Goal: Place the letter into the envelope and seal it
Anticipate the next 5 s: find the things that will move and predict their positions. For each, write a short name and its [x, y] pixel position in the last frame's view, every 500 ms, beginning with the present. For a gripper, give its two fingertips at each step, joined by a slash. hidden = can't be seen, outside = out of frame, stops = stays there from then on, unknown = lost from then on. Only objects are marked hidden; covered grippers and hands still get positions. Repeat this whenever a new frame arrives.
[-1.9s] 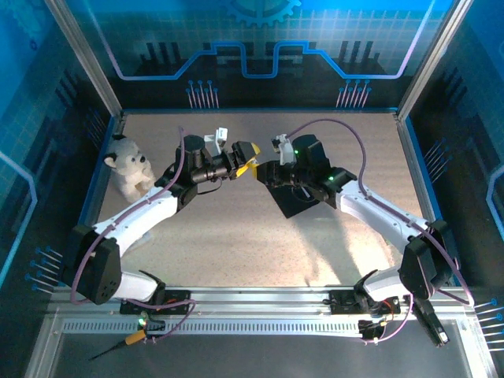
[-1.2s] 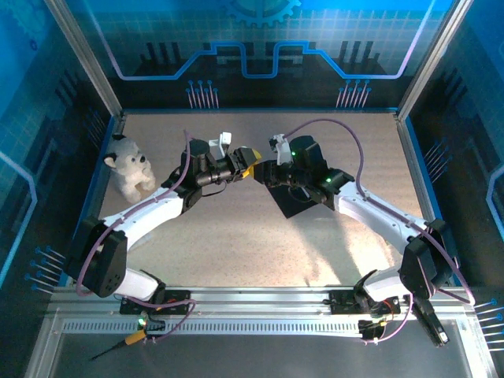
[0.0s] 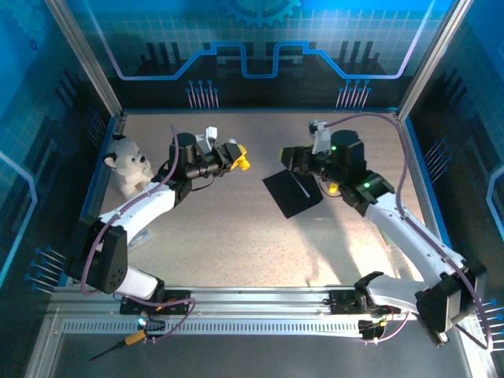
yellow glue stick: [239, 155] [258, 178] [270, 190] stops
robot's left gripper: [244, 155]/[245, 151] [258, 173]/[261, 170] [272, 190]/[276, 188] stops
robot's right gripper: [282, 151]/[293, 150] [321, 154]/[325, 155] [323, 158]/[323, 158] [320, 162]/[321, 163] [318, 170]/[319, 171] [312, 177]/[313, 177] [307, 178]/[307, 178] [300, 184]/[300, 185] [290, 188]/[291, 188] [288, 188]/[288, 189] [295, 175]/[295, 175]

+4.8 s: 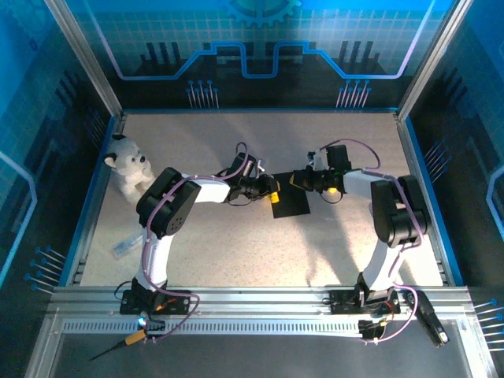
robot's right gripper: [291, 182]/[291, 182] [296, 188]/[296, 188] [296, 195]/[297, 195] [297, 195]/[298, 195] [296, 203]/[296, 203] [295, 199]/[295, 199] [293, 208]/[294, 208] [292, 203]/[293, 203] [290, 189]/[290, 189] [290, 189]/[290, 189] [294, 180]/[294, 180]

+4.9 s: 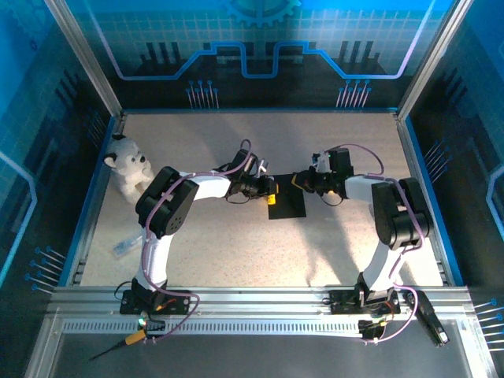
robot's right gripper: [293, 182]/[293, 182] [292, 183]/[292, 183] [287, 200]/[288, 200] [288, 200]/[288, 200] [292, 195]/[292, 196] [298, 182]/[299, 182] [294, 190]/[301, 193] [286, 196]/[298, 197] [286, 201]/[299, 200] [290, 204]/[303, 202] [301, 199]/[314, 198]

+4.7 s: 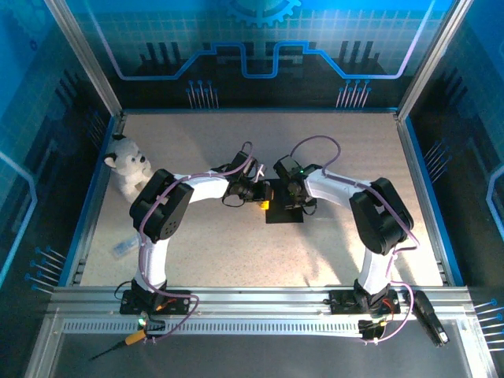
yellow glue stick: [264, 197] [264, 197] [264, 193] [264, 189] [264, 178] [263, 163] [263, 154] [263, 152] [264, 153] [269, 157] [286, 172]
robot's left gripper: [266, 198]/[271, 197] [266, 198]/[271, 197] [266, 198]/[271, 198] [264, 198]/[268, 198] [267, 171]/[271, 171] [266, 157]/[270, 155] [267, 152]/[269, 150] [267, 152]/[269, 149] [266, 151]/[269, 148] [253, 153]/[263, 145] [240, 147]/[240, 147]
robot's right gripper: [292, 203]/[305, 201] [308, 200]/[321, 200] [315, 201]/[327, 201] [311, 192]/[324, 193] [297, 166]/[308, 169] [279, 169]/[285, 172] [267, 165]/[271, 168] [264, 161]/[268, 163] [265, 160]/[267, 161] [273, 162]/[275, 163] [302, 161]/[306, 162]

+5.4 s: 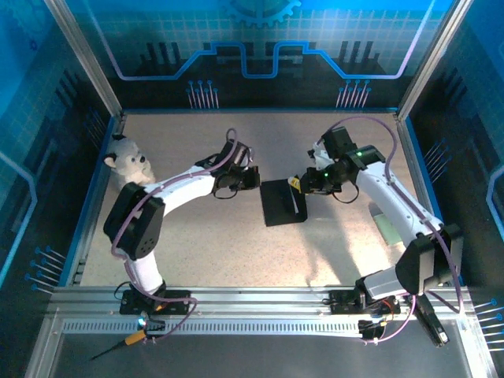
yellow glue stick: [298, 184] [298, 199] [297, 201] [298, 199] [296, 194] [296, 187] [299, 190] [301, 203] [300, 202] [297, 193] [298, 183]
robot's left gripper: [258, 182]/[258, 182] [266, 188]/[266, 188] [267, 192]/[267, 192] [268, 193]/[268, 193] stops
robot's right gripper: [302, 190]/[307, 190] [298, 205]/[303, 204] [295, 203]/[300, 202] [296, 203]/[302, 202] [293, 197]/[298, 196] [292, 192]/[297, 191] [299, 197]/[305, 196] [300, 211]/[305, 209] [298, 207]/[303, 205] [295, 198]/[300, 197] [294, 189]/[298, 188]

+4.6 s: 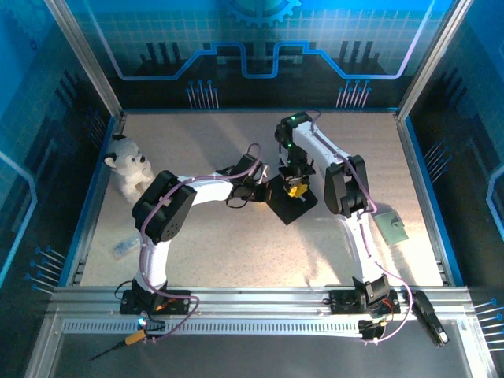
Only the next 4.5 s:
yellow glue stick: [297, 191] [298, 181] [309, 196] [305, 206] [300, 202] [299, 189] [296, 175] [285, 162] [267, 166] [261, 166]
robot's left gripper: [267, 196]/[267, 196] [267, 196]/[267, 196] [266, 197]/[266, 197] [265, 198]/[266, 198] [266, 198]/[266, 198] [267, 201]/[267, 201] [255, 184]/[266, 188] [257, 170]/[271, 166] [263, 170]/[274, 163] [264, 167]/[270, 162]
robot's right gripper: [294, 195]/[299, 194] [295, 186]/[299, 185] [304, 201]/[309, 200] [303, 212]/[308, 211] [298, 207]/[302, 206] [290, 192]/[295, 191] [296, 177]/[301, 177] [286, 174]/[290, 174] [270, 177]/[273, 177] [263, 180]/[267, 179]

